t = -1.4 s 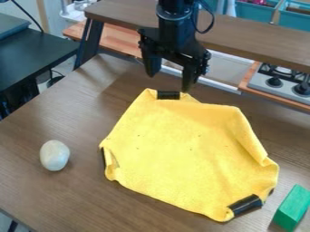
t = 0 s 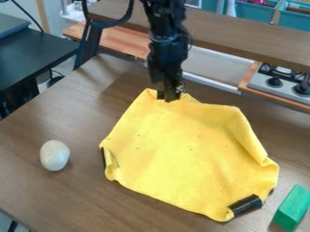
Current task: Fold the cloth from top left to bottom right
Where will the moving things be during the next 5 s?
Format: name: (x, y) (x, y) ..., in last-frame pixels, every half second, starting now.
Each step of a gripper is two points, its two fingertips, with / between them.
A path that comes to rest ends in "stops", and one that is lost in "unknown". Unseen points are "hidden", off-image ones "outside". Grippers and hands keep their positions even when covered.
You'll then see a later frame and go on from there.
black robot gripper: (155, 82)/(169, 101) (151, 75)/(162, 96) (146, 73)/(155, 92) (144, 72)/(153, 90) (144, 75)/(152, 92) (148, 77)/(155, 94) (153, 81)/(160, 97) (156, 89)/(161, 101) (160, 92)/(163, 100) (163, 92)/(167, 98) (167, 93)/(170, 96)

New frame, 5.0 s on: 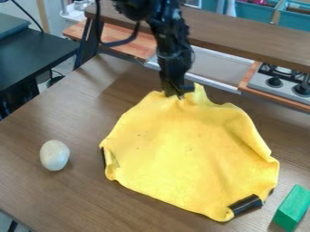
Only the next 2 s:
yellow cloth with black tape: (192, 152) (197, 160) (201, 166) (203, 171) (204, 179)
black robot gripper: (167, 93)/(170, 96) (183, 110)/(186, 113) (195, 130)/(198, 134) (207, 159)/(210, 164) (221, 178)/(224, 183)

